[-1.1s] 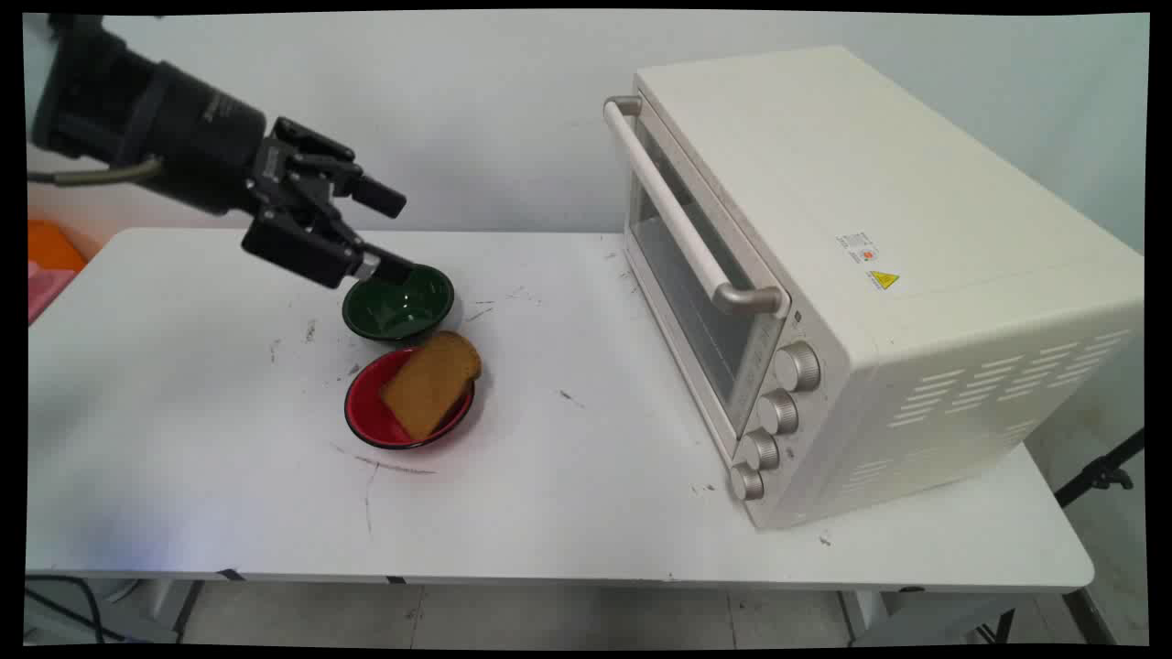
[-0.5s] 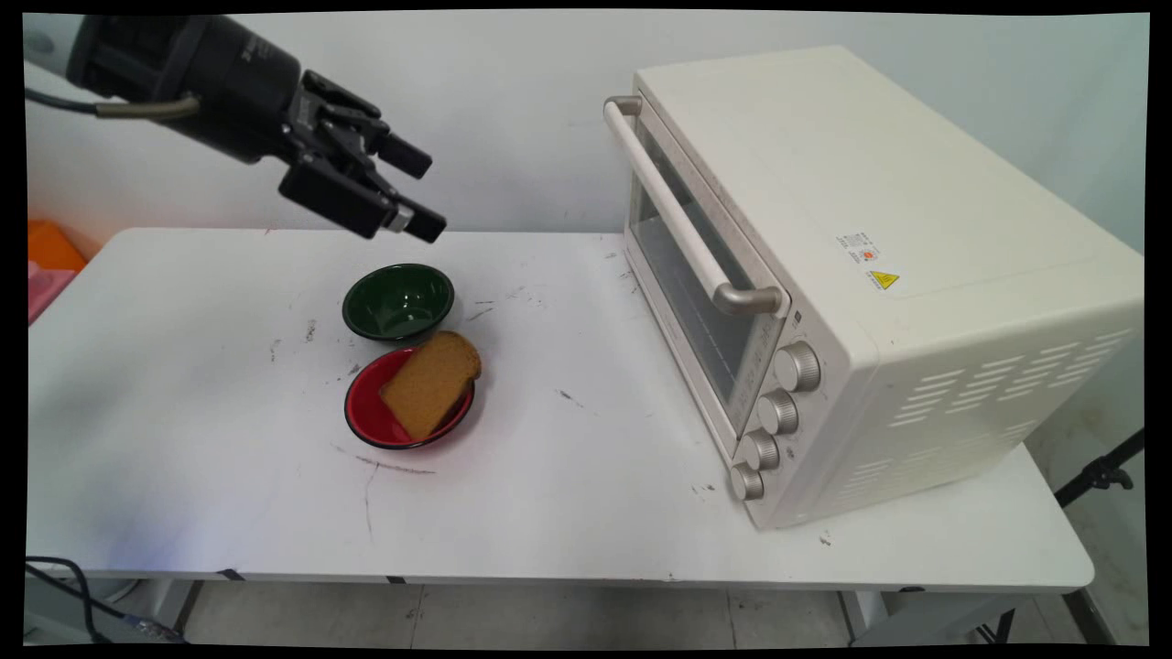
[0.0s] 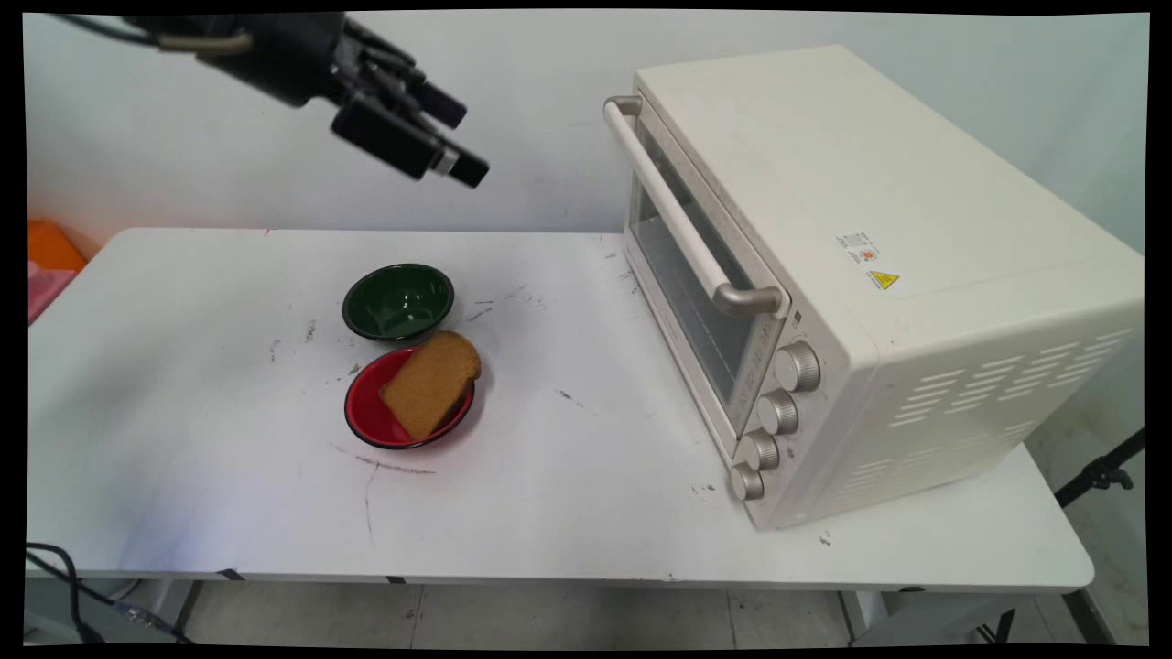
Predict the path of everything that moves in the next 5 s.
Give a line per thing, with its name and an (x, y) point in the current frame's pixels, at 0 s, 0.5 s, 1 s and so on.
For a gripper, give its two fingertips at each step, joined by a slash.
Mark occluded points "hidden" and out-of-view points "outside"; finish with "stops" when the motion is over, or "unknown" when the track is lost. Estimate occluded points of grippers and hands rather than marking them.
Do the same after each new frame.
oven door: (694, 271) (694, 271) (694, 271) (694, 271) (694, 271) (694, 271) (694, 271) (694, 271) (690, 272) (677, 275) (661, 278)
robot gripper: (483, 176)/(461, 117) (535, 135)/(506, 79) (599, 116)/(564, 64) (646, 126)/(610, 75) (674, 149)/(637, 96) (685, 167)/(650, 112) (685, 170)/(655, 120) (685, 178)/(673, 157) (678, 190)/(670, 177) (659, 212)/(651, 199) (635, 236)/(628, 223)

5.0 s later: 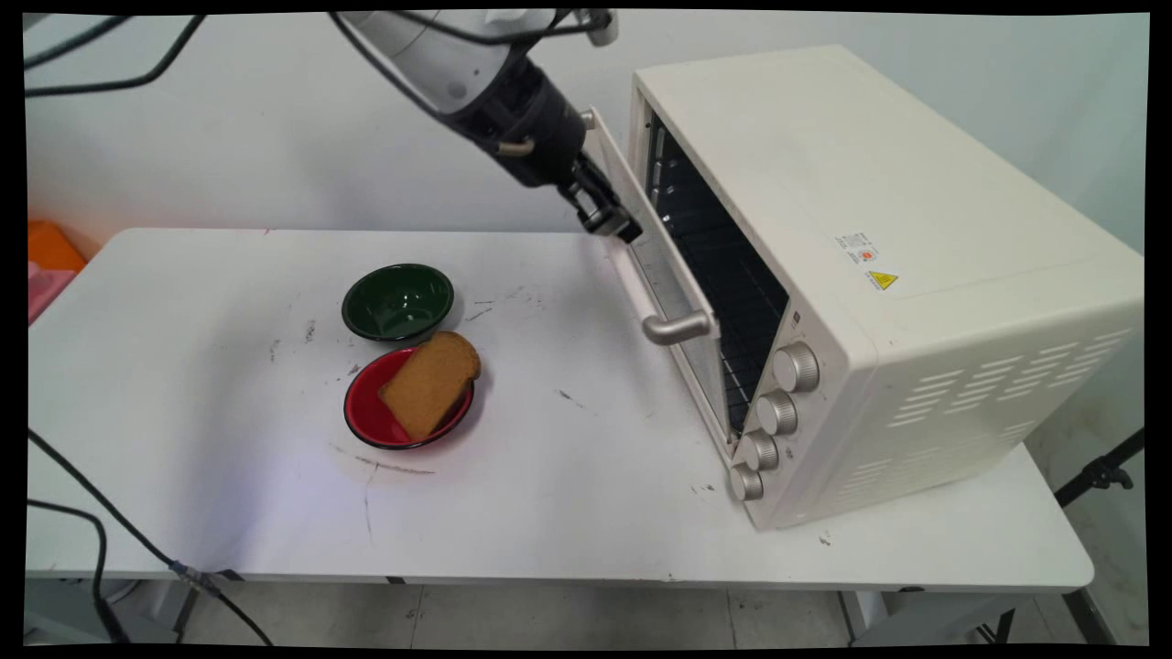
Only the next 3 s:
oven door: (661, 278) (644, 284) (631, 291) (619, 297) (606, 304) (598, 312) (592, 322)
robot gripper: (635, 236)/(628, 223) (609, 253)/(604, 240) (587, 266)/(582, 253) (565, 279)/(561, 266) (544, 291)/(540, 278) (532, 303)/(528, 290) (518, 318)/(515, 306)

